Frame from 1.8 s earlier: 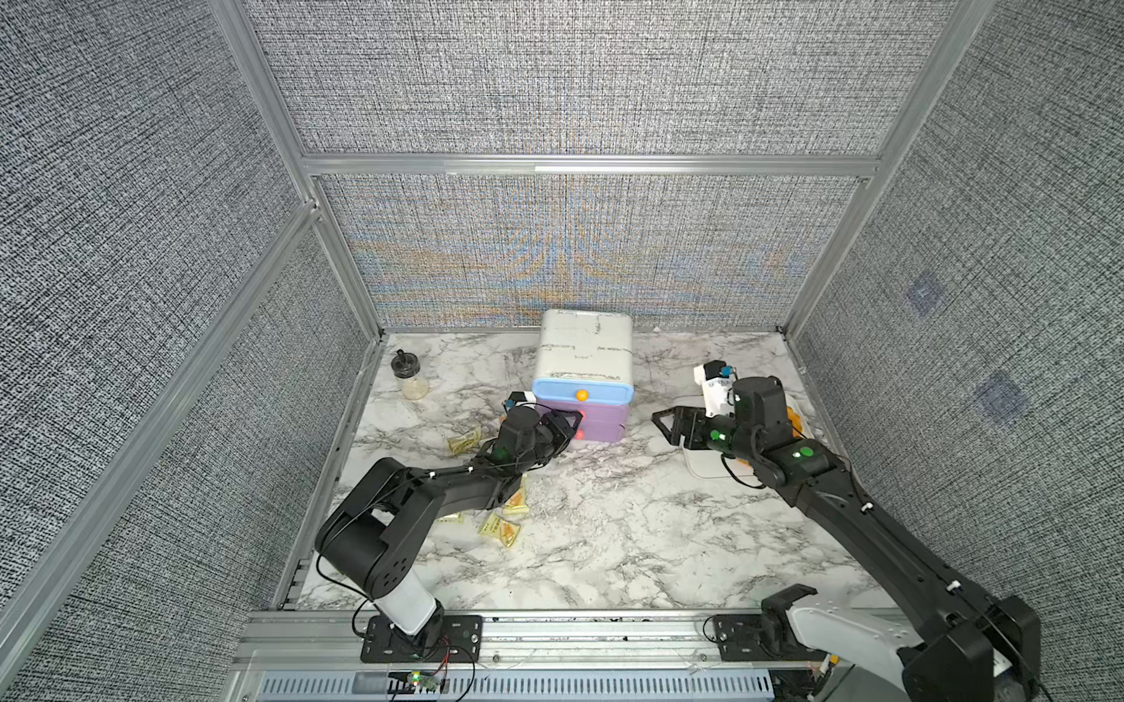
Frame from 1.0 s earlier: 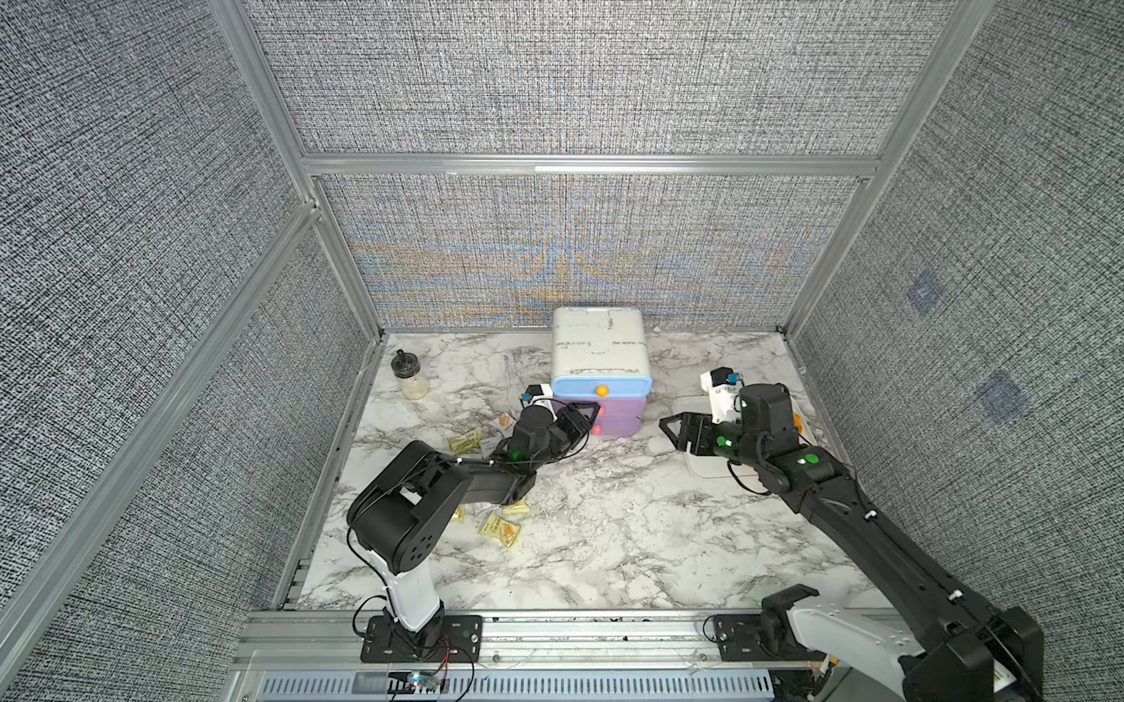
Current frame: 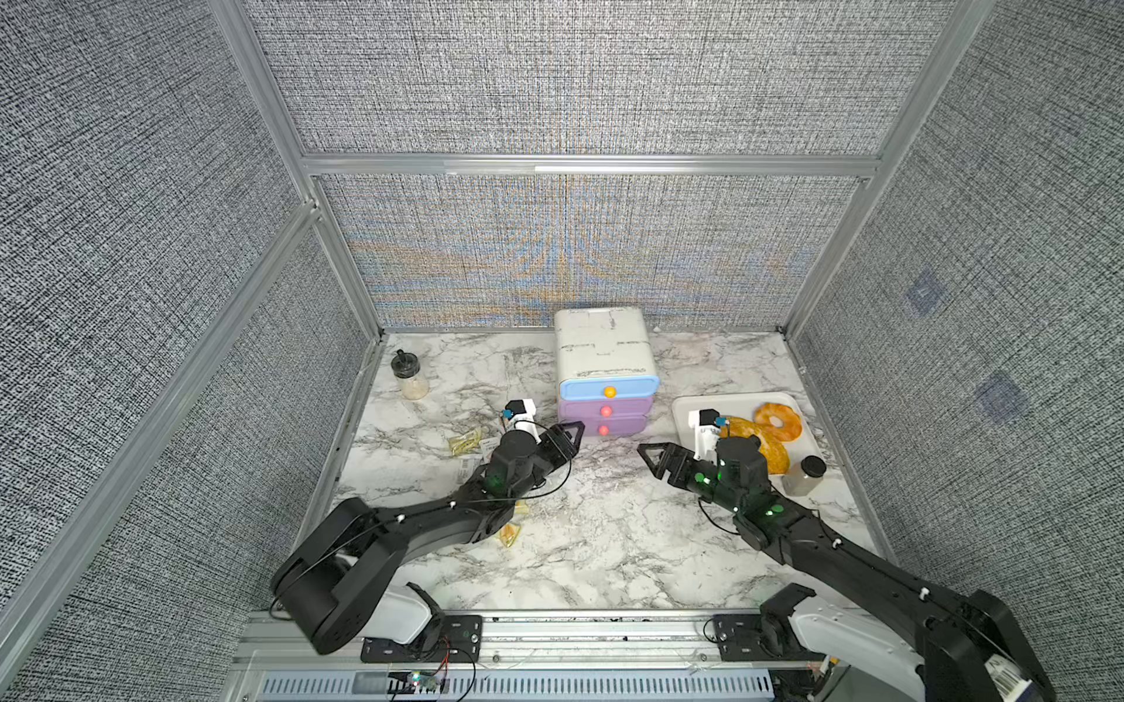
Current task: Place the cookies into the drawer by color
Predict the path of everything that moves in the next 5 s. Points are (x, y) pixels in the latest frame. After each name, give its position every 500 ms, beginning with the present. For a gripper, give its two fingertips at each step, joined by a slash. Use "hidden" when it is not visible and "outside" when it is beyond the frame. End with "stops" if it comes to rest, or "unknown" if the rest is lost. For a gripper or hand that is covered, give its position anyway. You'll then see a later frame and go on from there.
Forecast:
robot's left gripper: (570, 434)/(583, 425) (529, 448)/(552, 438) (509, 466)/(534, 457) (503, 471)/(528, 462) (501, 473)/(525, 463) (491, 477)/(518, 466) (528, 460)/(553, 453) (586, 438)/(593, 436) (607, 398)/(609, 398) (605, 382)/(607, 381) (602, 378)/(604, 378)
robot's right gripper: (639, 448)/(659, 455) (621, 421)/(633, 430) (605, 410)/(614, 420) (604, 404)/(612, 414) (605, 404)/(610, 410) (612, 423)/(617, 428) (615, 426)/(621, 431) (611, 419)/(617, 424) (611, 421)/(617, 426) (614, 424)/(619, 430) (615, 440)/(621, 445)

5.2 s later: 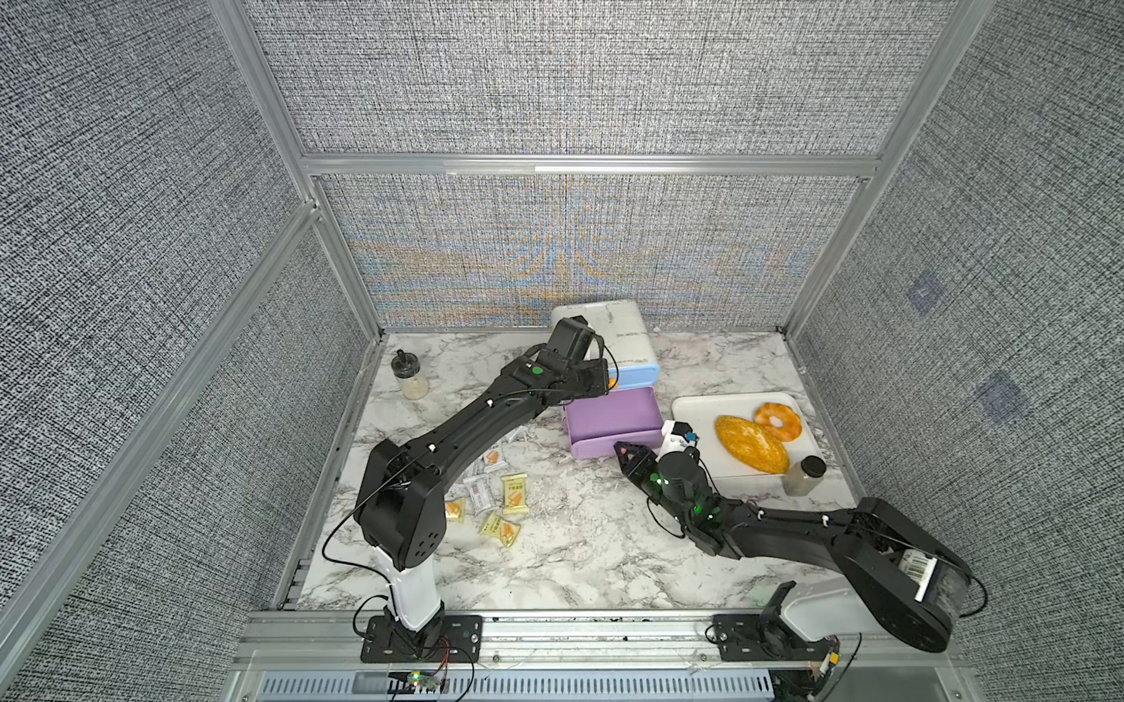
yellow cookie packet: (501, 528) (501, 528) (501, 528) (501, 528) (501, 528) (501, 528) (501, 527) (500, 524) (500, 522) (508, 516) (548, 455)
robot's left gripper: (602, 378)/(603, 378) (596, 376)/(599, 375) (561, 394)/(589, 389) (491, 467)/(533, 456) (464, 530)/(502, 509) (458, 534)/(489, 515) stops
robot's right gripper: (617, 444)/(623, 450) (621, 448)/(627, 454) (617, 448)/(639, 463) (609, 486)/(642, 480) (586, 546)/(613, 521) (523, 539)/(542, 526) (502, 536)/(518, 528) (512, 533)/(516, 531) (510, 524)/(512, 523) (523, 514)/(524, 513) (568, 457)/(569, 456)

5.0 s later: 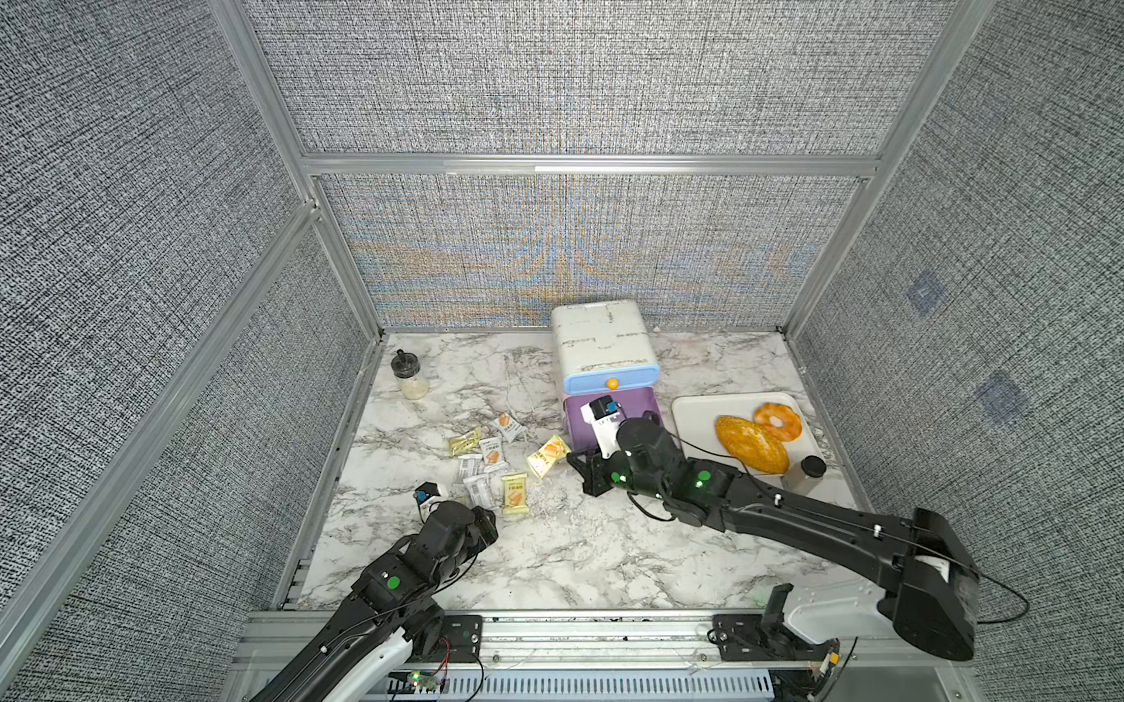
yellow cookie packet: (548, 455) (606, 418) (623, 428) (632, 432) stops
yellow cookie packet: (515, 493) (515, 493) (515, 493) (515, 494) (517, 494) (523, 504) (523, 504) (533, 499) (565, 456) (594, 431) (598, 428)
robot's left gripper: (464, 534)/(493, 515) (462, 535)/(500, 511) (478, 517)/(512, 500) (499, 486)/(519, 481) (510, 480)/(533, 475) (504, 487)/(533, 479) (507, 500)/(537, 492) (522, 491)/(542, 487) (553, 440)/(574, 437) (586, 408)/(608, 407) (540, 407)/(587, 402)
robot's right gripper: (568, 457)/(569, 456) (625, 422)/(627, 422) (636, 420)/(654, 419) (651, 434)/(674, 431) (654, 447)/(676, 443) (651, 452)/(672, 449) (650, 453)/(671, 450) (652, 457)/(672, 454) (655, 461)/(675, 458) (658, 465)/(679, 462) (651, 470)/(680, 464)

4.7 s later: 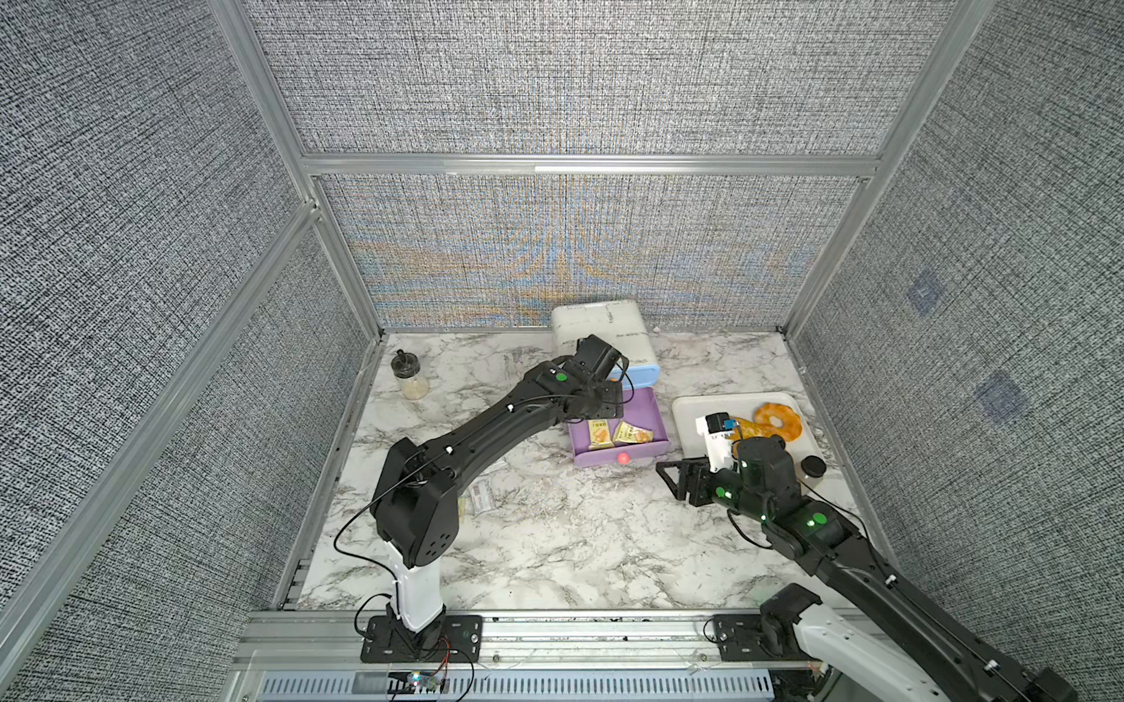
robot's left gripper: (582, 404)/(617, 402) (509, 416)/(555, 408) (460, 434)/(498, 421) (453, 443)/(477, 432) (460, 471)/(479, 461) (474, 487)/(494, 477) (452, 483)/(478, 465) (445, 462)/(465, 442) (444, 458)/(458, 441) (450, 447)/(450, 446) (462, 434)/(463, 432)
robot's right gripper: (657, 466)/(681, 463) (638, 482)/(669, 469) (603, 521)/(631, 493) (594, 528)/(620, 501) (593, 528)/(618, 503) (580, 523)/(606, 499) (575, 510)/(603, 489) (583, 511)/(612, 492) (585, 511)/(614, 492) (587, 511)/(615, 492) (597, 506)/(633, 487)

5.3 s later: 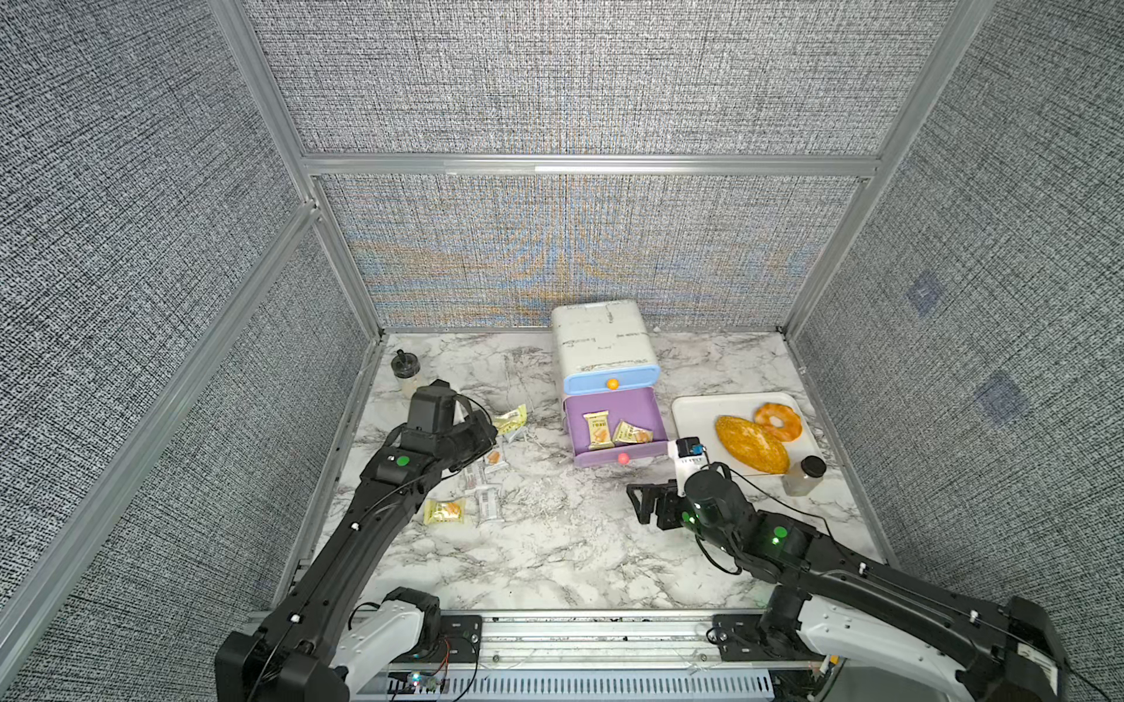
yellow cookie packet: (509, 419) (594, 416) (631, 416) (622, 426) (622, 426) (622, 426) (622, 426) (622, 426) (622, 426) (622, 426) hidden
robot's left gripper: (493, 431)/(495, 430) (576, 423)/(578, 423) (604, 418)/(635, 414) (509, 464)/(557, 453) (437, 535)/(477, 507) (433, 537)/(467, 502) (441, 525)/(465, 498) (444, 518)/(457, 504) (471, 493)/(486, 482) (544, 449)/(561, 444) (608, 419)/(627, 419)
robot's right gripper: (628, 489)/(667, 483) (663, 478)/(706, 487) (662, 481)/(705, 491) (642, 488)/(680, 490) (604, 520)/(632, 503) (596, 532)/(623, 510) (601, 532)/(629, 511) (603, 531)/(633, 511) (622, 512)/(657, 504) (651, 499)/(687, 502) (658, 497)/(693, 502)

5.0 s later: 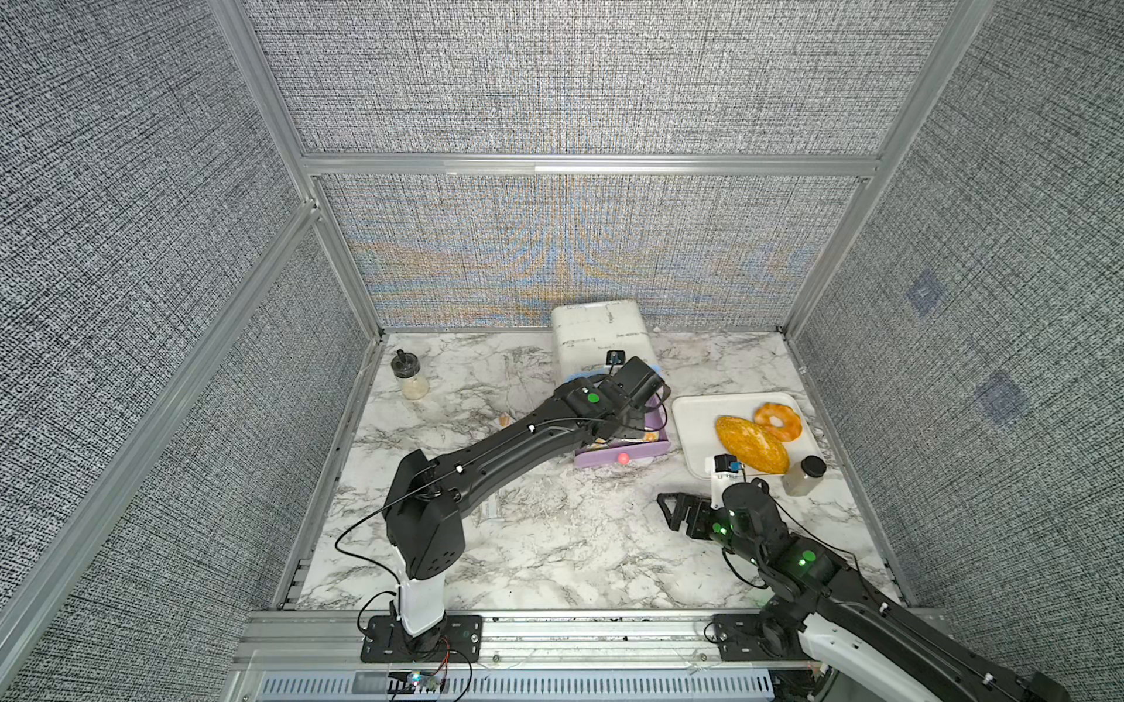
purple drawer: (616, 426) (616, 426) (616, 426) (616, 426) (616, 426) (616, 426) (615, 425) (609, 413) stops
yellow cookie packet: (639, 433) (639, 433) (639, 433) (639, 433) (639, 433) (639, 433) (638, 429) (630, 402) (629, 398) hidden hidden
yellow cookie packet: (592, 432) (592, 432) (592, 432) (592, 432) (592, 432) (592, 432) (590, 429) (583, 404) (581, 400) hidden hidden
yellow cookie packet: hidden (620, 432) (620, 432) (620, 432) (620, 432) (620, 432) (618, 429) (609, 402) (608, 398) hidden hidden
robot's left gripper: (612, 417)/(630, 418) (639, 415)/(656, 417) (622, 408)/(659, 411) (588, 376)/(638, 377) (554, 343)/(597, 338) (556, 353)/(586, 342) stops
robot's right gripper: (659, 497)/(694, 502) (663, 500)/(698, 506) (664, 500)/(699, 505) (660, 497)/(695, 500) (649, 499)/(680, 499) (642, 490)/(658, 489) (621, 453)/(631, 452) (606, 407)/(617, 406) (612, 444)/(619, 443) (598, 400)/(603, 401) (601, 410)/(607, 411)

